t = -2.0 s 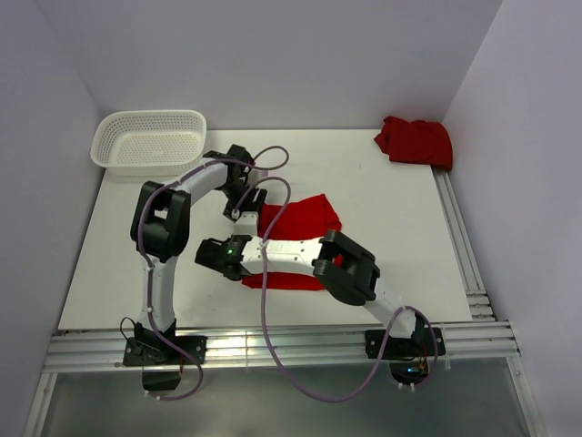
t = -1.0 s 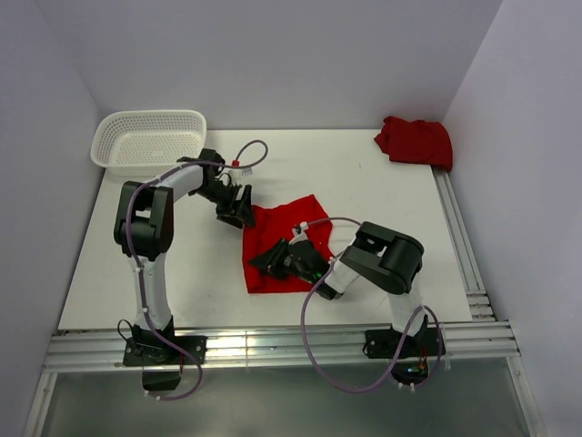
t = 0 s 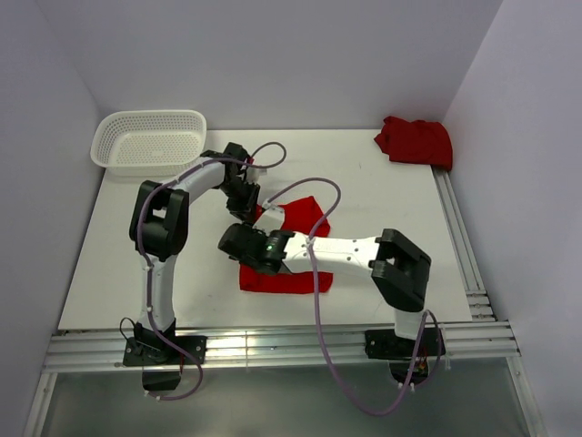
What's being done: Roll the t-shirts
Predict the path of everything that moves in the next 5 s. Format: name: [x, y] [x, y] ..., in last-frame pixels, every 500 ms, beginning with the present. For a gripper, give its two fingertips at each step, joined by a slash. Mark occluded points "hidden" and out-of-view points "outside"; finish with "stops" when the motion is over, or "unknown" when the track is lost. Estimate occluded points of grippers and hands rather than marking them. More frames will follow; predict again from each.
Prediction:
bright red t-shirt: [286, 248] [287, 248] [287, 248] [289, 248] [290, 248] [272, 248] stops
robot's left gripper: [250, 224]/[254, 224] [250, 224]/[254, 225] [251, 224]/[254, 225] [249, 224]/[256, 226] [247, 210]/[263, 211] [233, 216]/[247, 215] [239, 225]/[244, 224] [240, 225]/[245, 225] [241, 225]/[246, 225] [239, 222]/[253, 224] [235, 202]/[250, 203]
robot's right gripper: [239, 250]/[253, 255] [241, 251]/[254, 252] [239, 253]/[252, 254] [247, 259]/[261, 259] [253, 261]/[263, 262] [236, 257]/[242, 260] [234, 252]/[245, 258] [227, 245]/[243, 249] [234, 254]/[248, 255] [239, 257]/[250, 257] [243, 256]/[249, 257]

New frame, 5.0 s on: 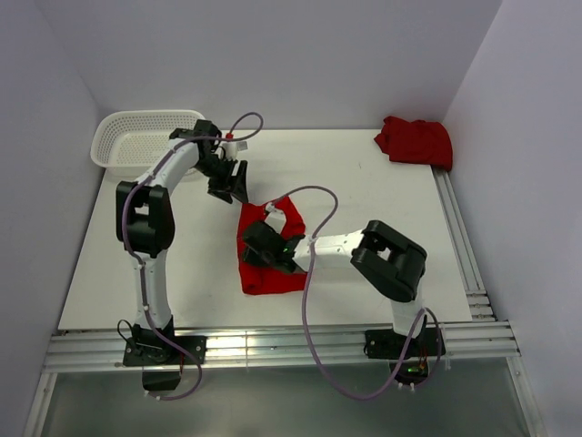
bright red t-shirt: [272, 247] [269, 247] [268, 247] [269, 248] [269, 248] [270, 249] [271, 248] [274, 248] [277, 248] [269, 247] [259, 246]
robot's left gripper: [234, 203]/[248, 203] [234, 225]/[246, 224] [241, 226]/[249, 225] [243, 224]/[251, 225] [243, 224]/[251, 226] [241, 223]/[254, 226] [244, 207]/[260, 210] [234, 197]/[250, 197] [233, 197]/[249, 198] [230, 205]/[245, 205] [230, 220]/[245, 221]
robot's right gripper: [243, 256]/[248, 257] [242, 252]/[245, 255] [244, 250]/[250, 258] [241, 251]/[256, 258] [233, 248]/[244, 250] [237, 253]/[252, 256] [237, 256]/[253, 257] [250, 259]/[264, 259] [256, 259]/[264, 260] [245, 256]/[250, 258] [241, 254]/[243, 256]

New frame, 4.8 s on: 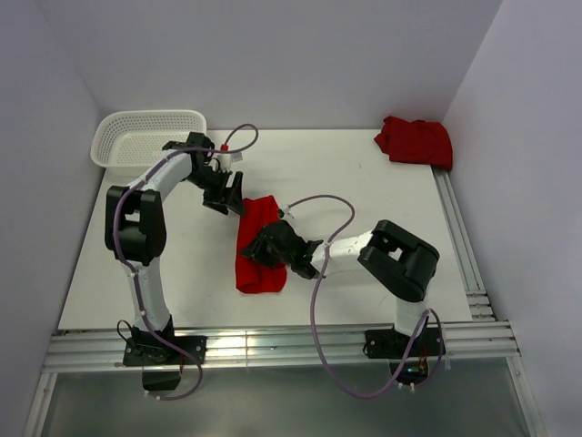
robot's left gripper: [229, 213]/[244, 214] [234, 222]/[248, 223] [242, 226]/[255, 229] [242, 224]/[255, 228] [242, 225]/[255, 229] [240, 224]/[257, 229] [249, 218]/[266, 223] [243, 219]/[256, 222] [252, 227]/[258, 227] [248, 225]/[248, 225] [245, 224]/[246, 225]
robot's right gripper: [242, 253]/[245, 255] [242, 254]/[243, 256] [244, 249]/[250, 256] [247, 250]/[261, 255] [240, 245]/[248, 247] [247, 255]/[254, 256] [248, 256]/[256, 258] [251, 257]/[258, 260] [251, 257]/[258, 260] [251, 253]/[266, 257] [236, 245]/[251, 247]

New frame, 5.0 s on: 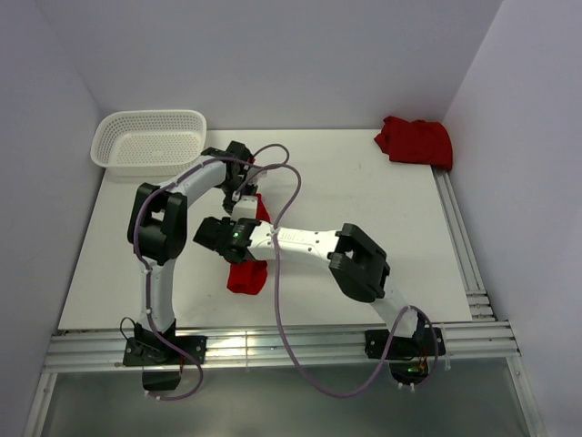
bright red t-shirt: [251, 246] [251, 246] [252, 246] [250, 244] [247, 244] [246, 244] [246, 244] [247, 244] [250, 246] [252, 244] [235, 201]
robot's left gripper: [245, 224]/[246, 225] [245, 225]/[247, 225] [241, 217]/[257, 221] [234, 208]/[249, 210] [231, 234]/[244, 234] [235, 236]/[247, 235] [235, 242]/[246, 239] [238, 242]/[248, 236] [249, 242]/[258, 238] [253, 240]/[256, 240] [234, 194]/[237, 195]
robot's right gripper: [234, 246]/[249, 247] [235, 250]/[250, 251] [240, 253]/[250, 254] [243, 252]/[251, 254] [239, 251]/[245, 255] [240, 251]/[244, 255] [241, 251]/[245, 255] [243, 252]/[247, 256] [248, 255]/[251, 258] [250, 252]/[257, 259] [277, 232]/[287, 241]

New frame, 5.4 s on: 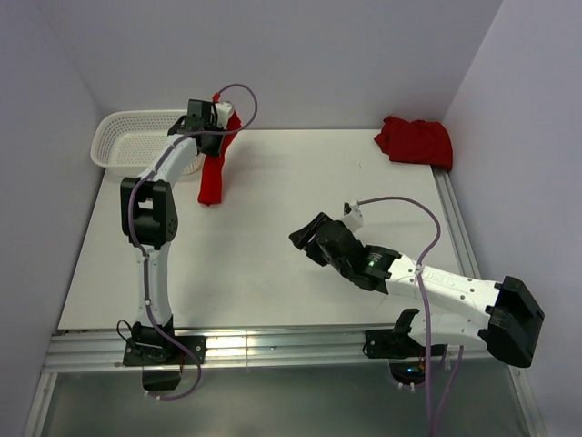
bright red t-shirt: [217, 158] [206, 136] [196, 117] [187, 98] [180, 100] [161, 115] [152, 135] [154, 144] [155, 147] stops
robot's left gripper: [216, 150]/[219, 152] [210, 122]/[214, 124] [193, 97]/[196, 97] [188, 97]/[191, 98] [179, 92]/[182, 92] [155, 117]/[157, 115] [149, 134]/[150, 131] [151, 145]/[152, 142] [159, 149]/[159, 146] [158, 155]/[160, 142] [154, 158]/[158, 134]
robot's right gripper: [292, 235]/[304, 244] [294, 242]/[307, 250] [294, 245]/[307, 253] [296, 247]/[309, 256] [296, 248]/[309, 256] [294, 254]/[307, 262] stops

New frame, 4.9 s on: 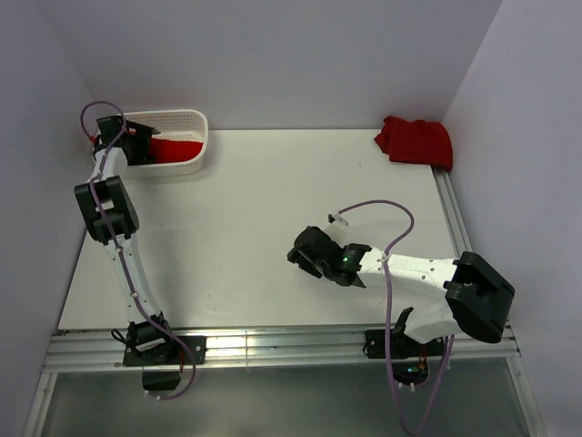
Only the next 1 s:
robot's left gripper: [155, 158]/[159, 134] [148, 157]/[153, 132] [145, 145]/[154, 121]

